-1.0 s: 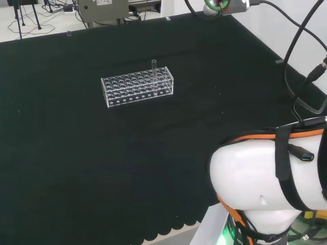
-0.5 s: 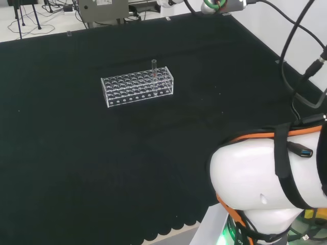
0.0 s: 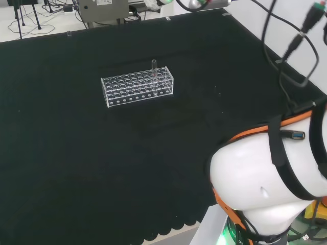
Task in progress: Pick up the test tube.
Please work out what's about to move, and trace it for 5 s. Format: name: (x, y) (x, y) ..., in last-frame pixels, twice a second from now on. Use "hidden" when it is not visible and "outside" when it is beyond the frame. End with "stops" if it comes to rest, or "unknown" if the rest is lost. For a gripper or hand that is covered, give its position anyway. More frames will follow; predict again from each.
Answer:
robot's hand: outside outside (140, 8) (141, 21) (149, 36) (148, 51) (142, 55) (149, 61) (152, 66) (151, 65) (157, 66)

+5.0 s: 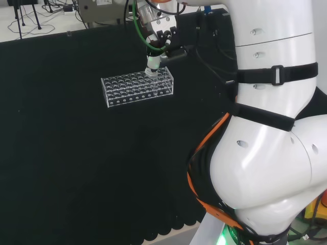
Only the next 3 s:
clear glass test tube: (155, 78) (155, 79) (155, 80) (153, 79) (152, 74) (153, 69) (157, 59)
robot's hand: (157, 66) (157, 67) (156, 70) (151, 67) (148, 62) (150, 58) (152, 48)

